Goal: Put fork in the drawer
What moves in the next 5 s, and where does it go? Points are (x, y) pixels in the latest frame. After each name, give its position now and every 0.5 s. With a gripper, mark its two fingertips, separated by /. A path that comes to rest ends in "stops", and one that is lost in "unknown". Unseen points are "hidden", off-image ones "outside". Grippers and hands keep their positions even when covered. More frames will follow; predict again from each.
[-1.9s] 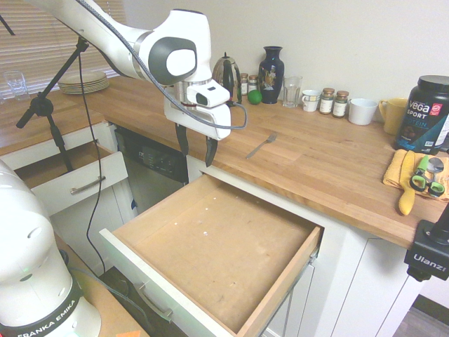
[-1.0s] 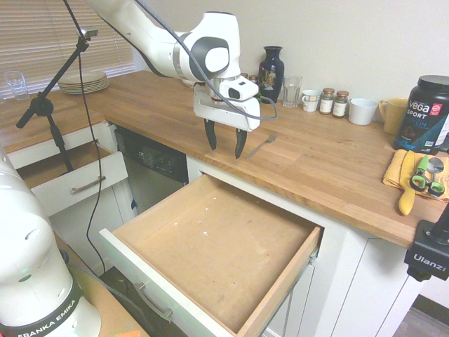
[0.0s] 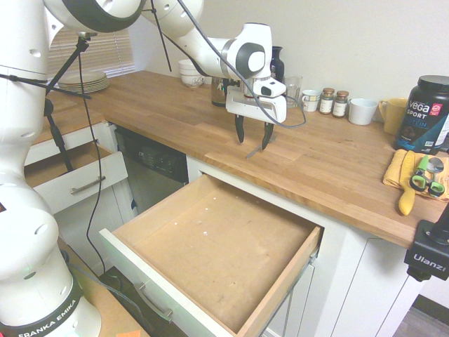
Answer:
silver metal fork: (262, 145) (262, 145) (262, 145) (262, 145) (261, 144) (264, 135) (256, 135) (247, 141) stops
gripper: (264, 147)/(244, 140) (268, 145)/(249, 139) (267, 146)/(252, 141) (265, 145)/(258, 143) (263, 143)/(262, 143) (265, 132)/(265, 132) (267, 119)/(267, 119) (268, 111)/(268, 111) (261, 118)/(261, 118) (256, 130)/(253, 128) (263, 136)/(255, 131)

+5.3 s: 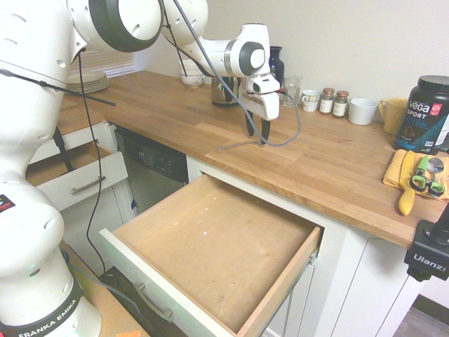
silver metal fork: (245, 143) (245, 143) (245, 143) (245, 143) (245, 144) (243, 143) (244, 131) (243, 120) (234, 120) (214, 140) (200, 173)
gripper: (264, 141)/(253, 134) (260, 147)/(249, 139) (255, 147)/(244, 139) (254, 147)/(245, 140) (251, 145)/(247, 142) (248, 142)/(247, 142) (249, 130)/(249, 130) (250, 119)/(250, 119) (241, 117)/(241, 117) (220, 137)/(220, 137) (204, 176)/(204, 176)

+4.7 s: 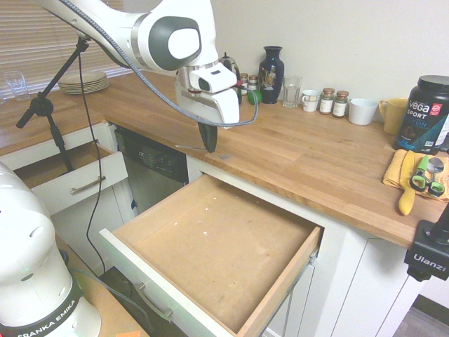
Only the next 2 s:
silver metal fork: (206, 150) (196, 187) (210, 209) (214, 221) (213, 230)
gripper: (213, 150)/(213, 150) (203, 187)/(203, 187) (217, 207)/(217, 207) (219, 219)/(219, 219) (218, 228)/(218, 228)

